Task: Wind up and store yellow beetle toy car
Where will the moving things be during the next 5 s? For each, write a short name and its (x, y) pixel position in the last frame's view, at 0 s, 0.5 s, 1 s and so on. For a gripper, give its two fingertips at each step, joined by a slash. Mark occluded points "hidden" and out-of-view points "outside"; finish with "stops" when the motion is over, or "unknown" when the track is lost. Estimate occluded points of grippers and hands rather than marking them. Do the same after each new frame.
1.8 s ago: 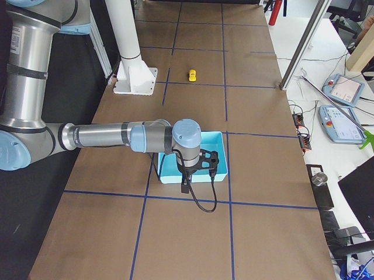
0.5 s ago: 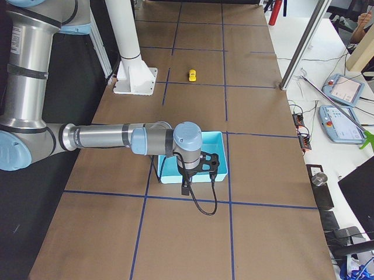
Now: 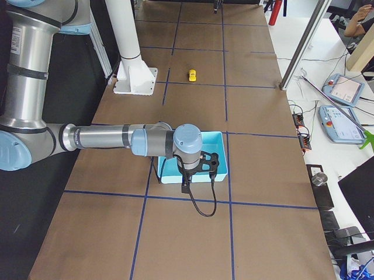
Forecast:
robot's left gripper: (221, 13)/(217, 17) (220, 30)/(212, 33) (213, 45)/(203, 47) (205, 59)/(193, 59) (198, 65)/(186, 65) (203, 66)/(190, 66) (204, 72)/(191, 71) (201, 77)/(189, 77) (199, 79)/(188, 78) (197, 80)/(190, 80) (202, 79)/(195, 79)
robot's right gripper: (190, 168)/(187, 189) (189, 174)/(185, 195) (195, 167)/(193, 188) (196, 166)/(193, 186) stops

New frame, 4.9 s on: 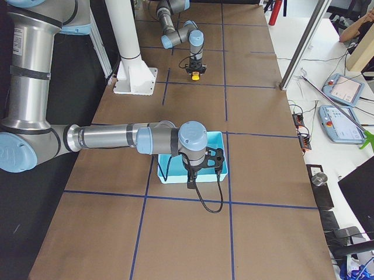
yellow beetle toy car: (196, 75) (198, 76) (201, 78) (203, 80) (203, 81) (203, 81) (203, 81) (203, 81) (202, 78) (202, 75) (201, 73)
robot's left gripper: (200, 79)/(193, 79) (207, 80)/(200, 80) (208, 84)/(201, 83) (208, 86)/(201, 85) (208, 86)/(201, 86) (208, 86)/(201, 86) (208, 86)/(201, 86) (208, 85)/(201, 85) (207, 83)/(200, 82) (206, 80)/(200, 79) (204, 75)/(198, 75)
robot's right gripper: (195, 163)/(193, 183) (195, 162)/(193, 183) (195, 161)/(193, 182) (193, 166)/(190, 187) (190, 170)/(187, 190) (190, 169)/(187, 190) (190, 170)/(187, 190) (190, 170)/(186, 191) (189, 170)/(186, 191) (186, 171)/(183, 192) (186, 171)/(183, 191)

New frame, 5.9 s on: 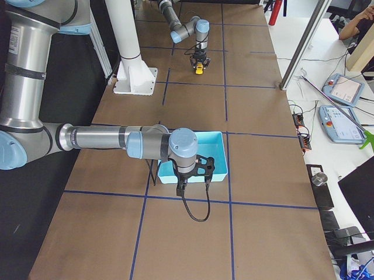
yellow beetle toy car: (199, 69) (188, 100) (177, 131) hidden hidden hidden hidden (177, 131) stops
robot's left gripper: (205, 73)/(195, 72) (207, 72)/(195, 71) (207, 72)/(195, 70) (209, 70)/(197, 69) (217, 58)/(205, 58) (230, 42)/(219, 44) (233, 27)/(223, 30) (221, 13)/(216, 18) (216, 5)/(216, 10) outside/(211, 3) outside/(209, 3)
robot's right gripper: (186, 171)/(182, 191) (186, 171)/(182, 191) (186, 171)/(182, 191) (187, 171)/(183, 192) (190, 169)/(186, 190) (192, 157)/(191, 177) (192, 137)/(197, 154) (182, 120)/(194, 131) (175, 121)/(190, 125) (169, 123)/(185, 124) (171, 125)/(186, 125)

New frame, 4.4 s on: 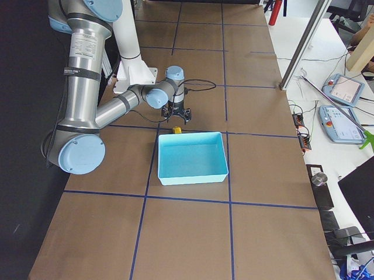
yellow beetle toy car: (177, 131) (177, 131) (177, 131) (177, 131) (177, 131) (178, 130) (178, 128) (179, 126) (182, 130) (184, 139) (185, 151)
robot's right gripper: (169, 122)/(185, 124) (171, 125)/(186, 125) (171, 128)/(186, 127) (172, 132)/(187, 130) (171, 134)/(186, 132) (172, 135)/(185, 133) (175, 135)/(182, 134) (175, 127)/(183, 126) (180, 125)/(188, 124) (179, 146)/(188, 145) (181, 158)/(190, 157)

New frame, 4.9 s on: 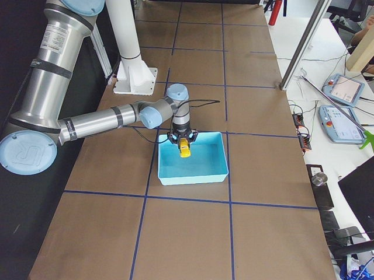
yellow beetle toy car: (184, 148) (188, 157) (191, 161) stops
robot's right gripper: (181, 155)/(190, 154) (185, 160)/(193, 159) (186, 161)/(194, 160) (188, 160)/(196, 160) (188, 160)/(197, 159) (187, 159)/(198, 158) (181, 149)/(198, 148) (178, 154)/(197, 157) (176, 170)/(188, 187) (182, 170)/(180, 192) (186, 175)/(178, 196)

